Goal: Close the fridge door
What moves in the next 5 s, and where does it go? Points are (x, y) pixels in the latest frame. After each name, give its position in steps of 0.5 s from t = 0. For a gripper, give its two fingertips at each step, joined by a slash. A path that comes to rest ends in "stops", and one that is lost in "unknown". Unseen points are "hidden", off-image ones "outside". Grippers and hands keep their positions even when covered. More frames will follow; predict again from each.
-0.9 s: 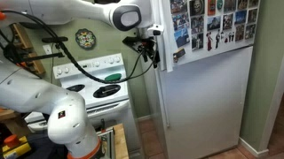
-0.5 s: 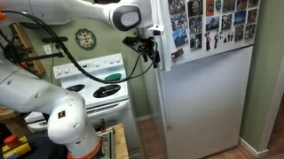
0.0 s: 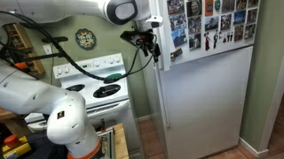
gripper: (157, 62)/(147, 57) (156, 56)/(146, 52) (158, 51)/(146, 48) (163, 41)/(147, 41) (167, 38)/(149, 39) (168, 34)/(152, 37) (169, 32)/(153, 35) (169, 28)/(153, 34) (169, 27)/(154, 32) (168, 30)/(153, 33) (167, 30)/(152, 33)

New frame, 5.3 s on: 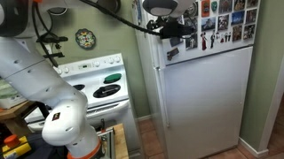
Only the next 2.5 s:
gripper: (165, 30)/(151, 32) (163, 29)/(152, 30) (163, 27)/(150, 29) (165, 23)/(149, 24) (165, 19)/(146, 17) (157, 20)/(136, 18)

